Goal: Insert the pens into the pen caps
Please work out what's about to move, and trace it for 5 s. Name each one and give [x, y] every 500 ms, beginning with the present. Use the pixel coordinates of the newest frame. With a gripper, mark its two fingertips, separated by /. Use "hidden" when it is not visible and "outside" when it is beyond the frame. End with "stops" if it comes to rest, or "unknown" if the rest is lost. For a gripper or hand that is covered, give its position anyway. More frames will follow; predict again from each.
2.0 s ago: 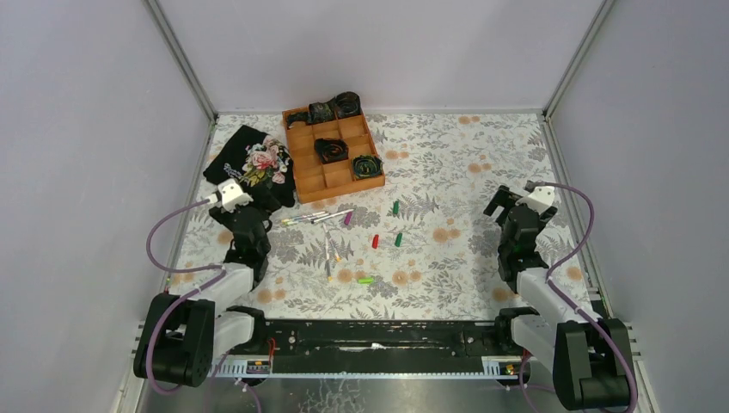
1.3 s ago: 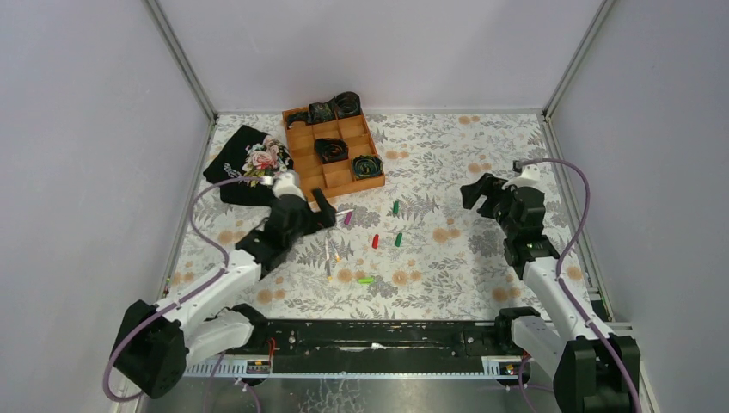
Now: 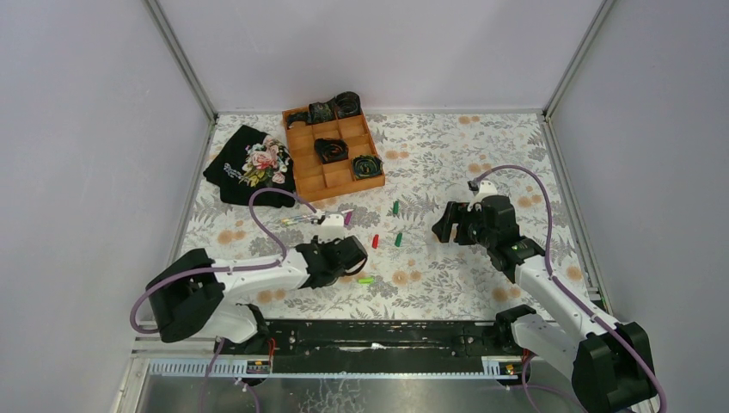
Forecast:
purple pen cap: [347, 218] [351, 218] [375, 214] stops
white pen with yellow end: hidden hidden hidden [374, 254] [375, 256] [375, 256] [367, 243] [319, 176] [300, 173] [291, 172] [291, 172]
robot's left gripper: [326, 262]/[334, 262] [328, 262]/[329, 261] [341, 259]/[341, 259] [373, 259]/[373, 259] [374, 258]/[375, 258] [372, 259]/[382, 263] [380, 263]/[381, 264] [324, 190]/[326, 190] [305, 188]/[307, 188] [295, 187]/[297, 187] [294, 187]/[296, 186]
robot's right gripper: [433, 227]/[456, 227] [434, 224]/[457, 223] [417, 222]/[436, 224] [387, 217]/[400, 221] [377, 232]/[384, 234] [380, 237]/[380, 237] [378, 234]/[379, 234] [383, 257]/[393, 255] [362, 289]/[374, 286] [355, 281]/[369, 278] [353, 272]/[365, 269]

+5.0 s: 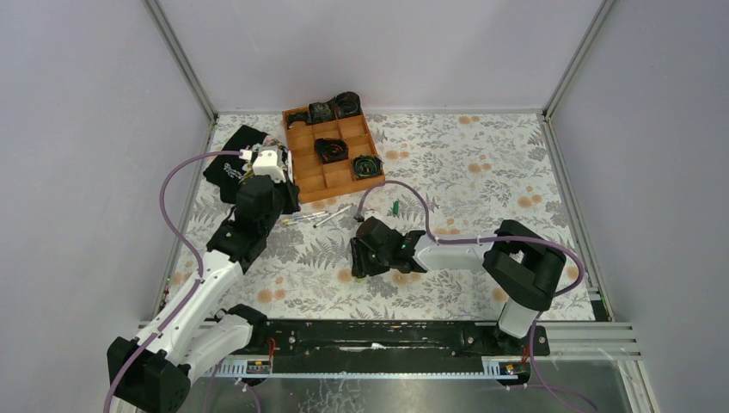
lime green pen cap: [361, 278] hidden [362, 281] hidden [364, 155] [357, 155] [351, 158] [349, 161] [348, 163] [347, 167] [345, 171]
white pen with yellow end: [290, 172] [291, 172] [299, 173] [324, 179] [337, 186] [341, 188] stops
robot's left gripper: [294, 187]/[296, 186] [294, 186]/[296, 186] [303, 188]/[305, 188] [332, 196]/[334, 196] [344, 203]/[345, 204] stops
robot's right gripper: [354, 272]/[365, 269] [354, 274]/[359, 272] [364, 272]/[364, 272] [383, 189]/[383, 189] [370, 148]/[370, 148] [358, 146]/[358, 146] [351, 149]/[351, 149] [349, 151]/[349, 151] [348, 152]/[348, 152] [348, 156]/[348, 156] [345, 164]/[345, 164]

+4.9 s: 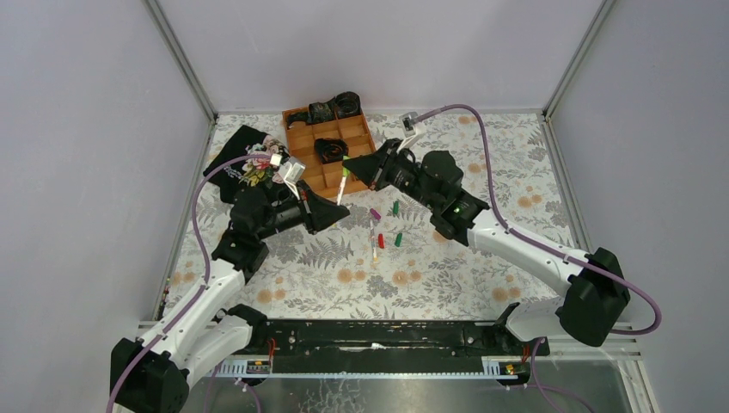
lime green pen cap: [345, 170] [342, 179] [342, 186] [335, 184] [335, 234] hidden hidden hidden hidden hidden hidden
white pen with yellow end: [341, 192] [338, 200] [338, 205] [332, 203] [333, 253] hidden [333, 262] stops
white pen with orange end: [374, 243] [374, 243] [374, 243] [374, 243] [374, 243] [374, 243] [374, 243] [374, 243] hidden [357, 243] [378, 250]
robot's left gripper: [348, 207]/[349, 207] [348, 210]/[348, 211] [347, 217]/[348, 218] [341, 220]/[341, 221] [335, 268]/[336, 268] [320, 271]/[329, 271] [337, 250]/[354, 250] [364, 246]/[375, 247] [366, 250]/[368, 250] [351, 260]/[352, 260] [378, 255]/[378, 255]
robot's right gripper: [345, 162]/[345, 162] [343, 173]/[343, 173] [342, 182]/[342, 182] [348, 211]/[362, 206] [384, 235]/[407, 230] [394, 239]/[418, 235] [402, 236]/[425, 234] [408, 234]/[429, 232] [410, 235]/[428, 233] [401, 236]/[424, 234] [382, 223]/[402, 221]

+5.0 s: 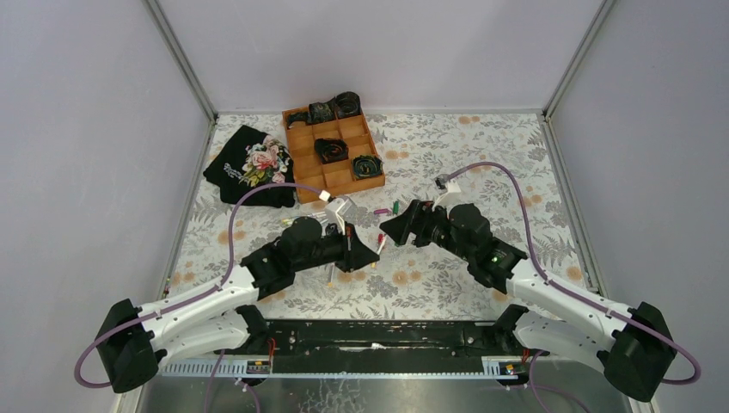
red pen cap: [380, 241] [380, 241] [380, 241] [380, 241] [380, 241] [380, 241] hidden hidden hidden [376, 274] [376, 274]
white pen with orange end: [379, 251] [379, 251] [368, 236] [322, 165] [308, 158] [308, 160] stops
robot's left gripper: [378, 256]/[379, 256] [379, 256]/[384, 258] [384, 255]/[385, 256] [325, 178]/[326, 178] [313, 176]/[315, 176] stops
robot's right gripper: [382, 224]/[400, 222] [379, 226]/[379, 226] [375, 229]/[378, 229] [394, 227]/[409, 225] [377, 230]/[389, 227] [372, 243]/[383, 239] [362, 246]/[372, 240] [353, 260]/[363, 253] [359, 278]/[367, 271] [362, 263]/[378, 257] [364, 264]/[377, 262]

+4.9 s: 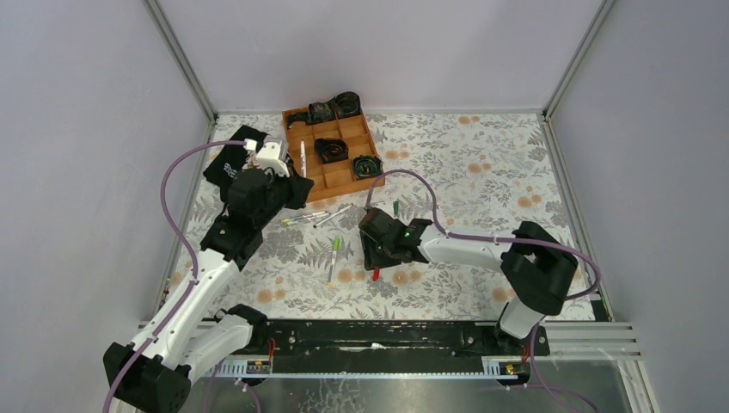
red pen cap: [376, 274] [379, 274] [379, 274] [378, 275] [376, 276] [376, 277] [380, 273] [388, 263] [380, 211] [372, 186] [366, 184]
white pen with orange end: [303, 162] [303, 162] [303, 162] [303, 162] [303, 162] [303, 162] [308, 168] [321, 185] [351, 212] [357, 215] [358, 217]
robot's left gripper: [309, 180]/[311, 180] [309, 180]/[311, 180] [310, 180]/[311, 180] [310, 180]/[311, 180] [310, 180]/[311, 180] [310, 180]/[312, 180] [310, 180]/[312, 180] [330, 204]/[331, 204] [358, 232]/[359, 233] [362, 237]/[363, 238] [363, 239]/[364, 239]
robot's right gripper: [366, 265]/[379, 262] [369, 266]/[379, 264] [373, 266]/[385, 264] [374, 270]/[387, 269] [369, 271]/[380, 269] [373, 277]/[380, 275] [372, 272]/[378, 270] [388, 257]/[388, 257] [381, 201]/[381, 201] [374, 176]/[374, 176] [368, 175]/[368, 175]

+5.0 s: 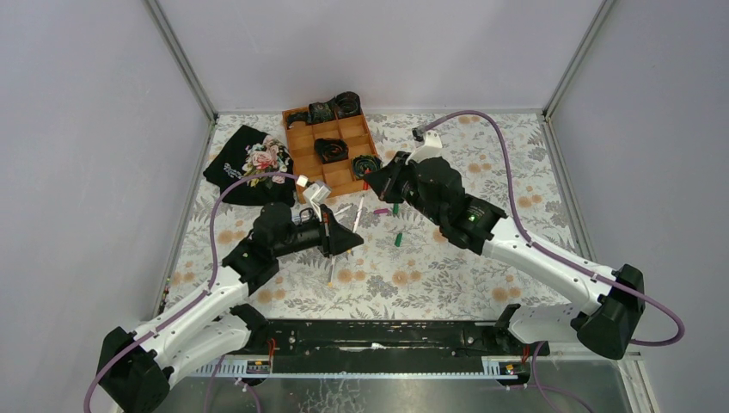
red pen cap: [366, 184] [363, 186] [363, 187] [361, 194] [358, 203] [356, 197] [355, 197] [356, 202] [357, 209] [351, 201] [354, 230]
white pen with orange end: [358, 217] [358, 216] [358, 216] [356, 218] [354, 223] [351, 217] [351, 218] [353, 222] [352, 228] [347, 221] [345, 249]
robot's left gripper: [363, 239]/[364, 239] [364, 239]/[364, 239] [363, 238]/[364, 239] [362, 238]/[363, 238] [361, 238]/[362, 239] [361, 235]/[362, 235] [361, 235]/[362, 235] [360, 235]/[361, 235] [361, 242]/[362, 242] [355, 241]/[356, 242] [349, 271]/[351, 271]
robot's right gripper: [368, 175]/[368, 175] [365, 177]/[365, 177] [365, 178]/[365, 178] [361, 185]/[361, 185] [359, 198]/[359, 198] [348, 215]/[366, 211] [354, 186]/[369, 182] [351, 189]/[351, 189] [354, 201]/[354, 201] [357, 226]/[372, 222] [379, 228]/[403, 224]

